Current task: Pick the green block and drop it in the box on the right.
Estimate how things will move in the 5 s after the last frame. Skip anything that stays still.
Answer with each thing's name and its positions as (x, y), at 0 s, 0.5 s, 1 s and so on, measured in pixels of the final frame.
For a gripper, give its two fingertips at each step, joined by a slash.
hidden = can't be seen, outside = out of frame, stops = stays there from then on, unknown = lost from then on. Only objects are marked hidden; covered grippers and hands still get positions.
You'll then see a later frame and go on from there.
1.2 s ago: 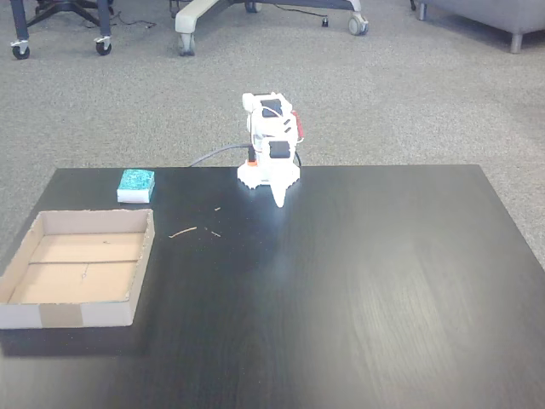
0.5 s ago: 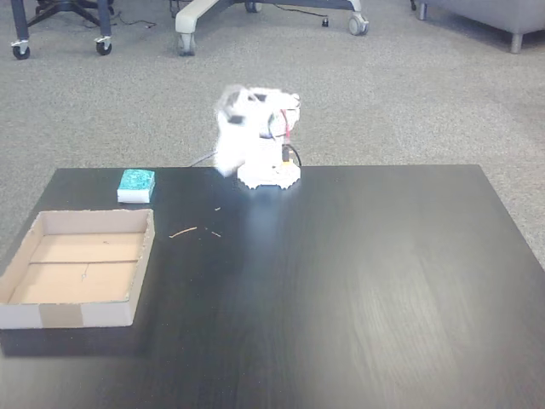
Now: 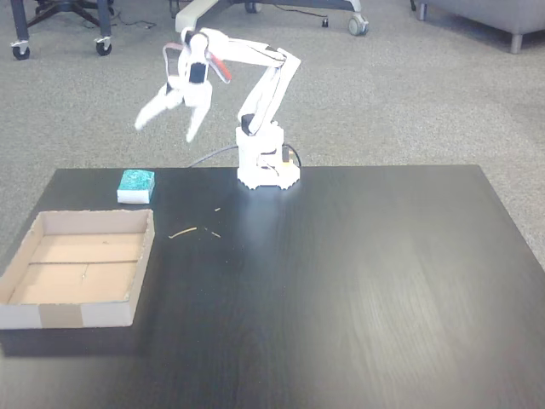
green and white block: (136, 186) (136, 186) (133, 187) (136, 187) (143, 185) (107, 186) (50, 206) (46, 254) stops
white robot gripper: (137, 129)/(189, 141) (114, 161)/(167, 168) (98, 176)/(154, 182) (108, 187)/(154, 188) (123, 193)/(158, 189) (90, 187)/(122, 194) (49, 177)/(80, 201) (164, 172)/(180, 198) (279, 205)/(279, 202) (283, 206)/(282, 203) (284, 206)/(283, 203)

